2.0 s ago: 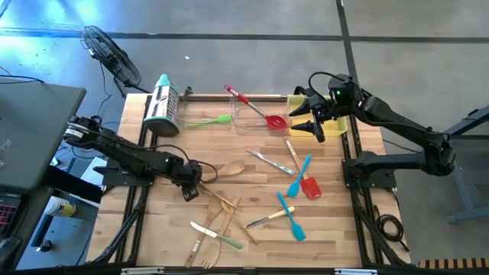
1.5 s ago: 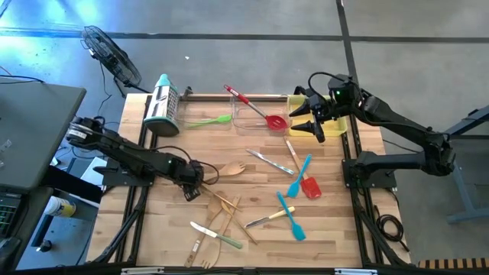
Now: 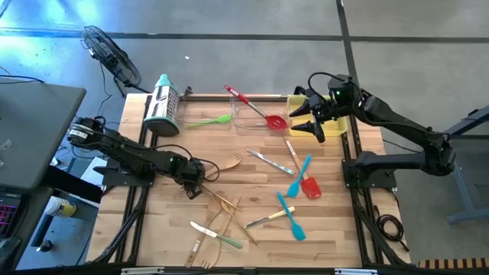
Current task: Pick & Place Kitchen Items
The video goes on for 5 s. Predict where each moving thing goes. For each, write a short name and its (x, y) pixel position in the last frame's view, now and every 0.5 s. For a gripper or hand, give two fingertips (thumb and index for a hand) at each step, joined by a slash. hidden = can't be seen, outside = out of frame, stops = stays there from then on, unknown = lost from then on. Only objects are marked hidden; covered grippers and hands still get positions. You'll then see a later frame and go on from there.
wooden slotted spoon: (217, 169) (216, 172) (211, 162) (211, 137) (219, 119) (232, 106) (242, 97) (247, 103) (252, 109) (254, 112) (254, 113)
operator's hand: outside outside outside outside outside outside (190, 265)/(198, 259) (199, 264)/(207, 258) (209, 263)/(217, 257) (215, 263)/(222, 257) outside
robot's left gripper: (189, 184)/(190, 187) (188, 184)/(189, 187) (183, 174)/(185, 177) (183, 153)/(185, 156) (186, 124)/(188, 128) (203, 94)/(203, 99) (224, 85)/(223, 89) (234, 91)/(232, 95) (237, 98)/(235, 102) (238, 99)/(235, 107) (236, 87)/(232, 96)

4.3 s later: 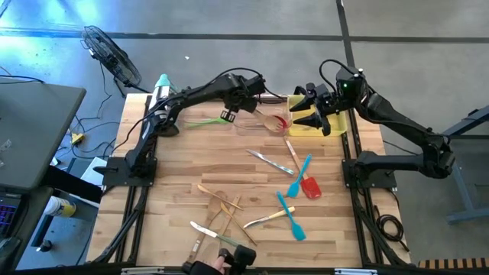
robot's left gripper: (236, 101)/(234, 105) (238, 96)/(235, 105) (238, 92)/(234, 102) (227, 131)/(229, 142) (224, 166)/(225, 178) (222, 176)/(222, 189) stops
robot's right gripper: (293, 121)/(289, 111) (293, 123)/(290, 113) (294, 122)/(291, 112) (295, 126)/(292, 117) (306, 153)/(304, 143) (315, 153)/(311, 142) (313, 165)/(307, 156) (311, 165)/(305, 156) (311, 170)/(305, 162) (311, 169)/(310, 167) (311, 163)/(310, 161)

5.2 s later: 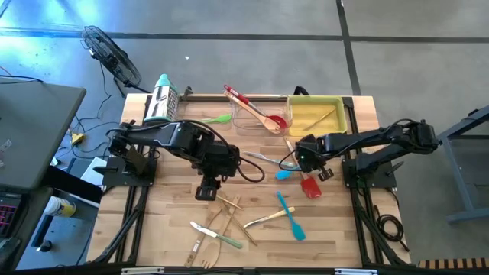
blue silicone spoon: (295, 170) (286, 167) (267, 158) (273, 146) (277, 142) (277, 142) (277, 142) (278, 141) (277, 137) (273, 132) (263, 122)
robot's left gripper: (222, 175)/(220, 188) (222, 155)/(220, 168) (225, 138)/(224, 149) (251, 129)/(251, 138) (269, 134)/(267, 144) (278, 136)/(276, 146) (281, 135)/(279, 145) (281, 138)/(280, 142) (280, 135)/(280, 136) (278, 132)/(278, 133) (275, 131)/(275, 132)
robot's right gripper: (312, 162)/(311, 160) (302, 161)/(302, 159) (280, 153)/(279, 151) (272, 142)/(271, 139) (271, 145)/(270, 142) (271, 143)/(270, 141) (271, 144)/(270, 141) (271, 144)/(270, 142) (271, 140)/(269, 136) (272, 128)/(273, 118) (300, 111)/(304, 95)

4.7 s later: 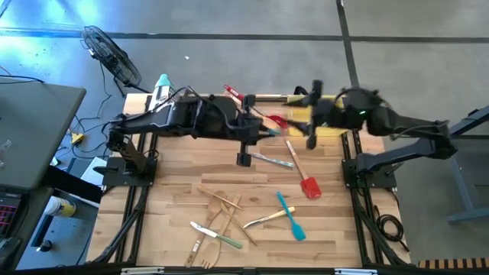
blue silicone spoon: (271, 131) (258, 116) (244, 101) (224, 89) (205, 87) (204, 92) (202, 101) (201, 105) (201, 105) (203, 108) (206, 113)
robot's left gripper: (276, 134)/(276, 135) (272, 125)/(272, 126) (254, 104)/(254, 105) (221, 87)/(222, 87) (204, 79)/(205, 80) (203, 86)/(203, 87) (204, 104)/(204, 105) (202, 106)/(202, 106) (204, 106)/(204, 106) (206, 108)/(206, 108) (205, 121)/(205, 121)
robot's right gripper: (281, 119)/(283, 106) (310, 116)/(313, 100) (316, 127)/(318, 112) (321, 135)/(322, 120) (320, 128)/(323, 113) (320, 115)/(325, 100) (321, 111)/(327, 97) (320, 109)/(326, 95) (316, 110)/(321, 96) stops

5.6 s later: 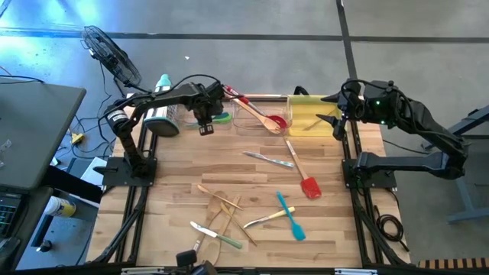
robot's left gripper: (207, 121)/(207, 123) (209, 123)/(210, 124) (209, 121)/(211, 126) (210, 107)/(212, 113) (214, 125)/(216, 129) (219, 164)/(220, 169) (214, 185)/(212, 193) (196, 187)/(194, 194) (202, 185)/(200, 192) stops
robot's right gripper: (316, 115)/(321, 101) (316, 116)/(320, 102) (315, 116)/(320, 102) (314, 116)/(318, 102) (313, 118)/(316, 104) (309, 128)/(309, 114) (307, 158)/(300, 148) (298, 197)/(288, 187) (300, 224)/(291, 212) stops

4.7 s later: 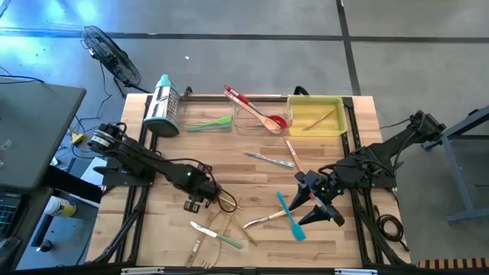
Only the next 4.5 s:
thin wooden knife: (220, 197) (220, 197) (220, 197) (220, 197) (220, 197) (220, 197) (220, 195) (217, 192) (239, 191) (256, 190)
robot's left gripper: (205, 187)/(202, 194) (204, 187)/(201, 194) (205, 185)/(203, 192) (204, 186)/(202, 193) (205, 187)/(203, 194) (204, 190)/(203, 192) (202, 192)/(202, 193) (199, 188)/(199, 190) (218, 189)/(218, 190) (250, 191)/(249, 193)
robot's right gripper: (299, 223)/(290, 210) (299, 223)/(290, 210) (298, 221)/(289, 209) (296, 218)/(288, 206) (295, 216)/(287, 204) (297, 216)/(288, 205) (298, 217)/(289, 206) (299, 219)/(290, 207) (306, 212)/(297, 201) (295, 186)/(290, 170)

